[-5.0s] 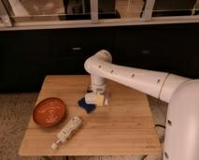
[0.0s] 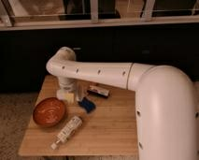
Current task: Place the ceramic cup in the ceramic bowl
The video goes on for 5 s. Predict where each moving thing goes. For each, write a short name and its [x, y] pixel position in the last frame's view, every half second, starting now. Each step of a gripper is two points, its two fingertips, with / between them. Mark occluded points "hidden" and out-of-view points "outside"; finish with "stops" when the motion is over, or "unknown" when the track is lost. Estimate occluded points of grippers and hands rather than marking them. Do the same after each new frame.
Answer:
white ceramic cup: [65, 95] [64, 95] [63, 96] [62, 97] [61, 97] [60, 98] [59, 98] [58, 99] [45, 106] [42, 107] [44, 112]
robot's right gripper: [72, 103]/[72, 92] [70, 103]/[71, 92] [70, 103]/[70, 92] [70, 101]/[70, 94] [69, 101]/[70, 95] [69, 101]/[70, 95] [69, 103]/[70, 92] [65, 102]/[65, 98] [51, 109]/[51, 106] [48, 116]/[48, 103] [50, 122]/[49, 104]

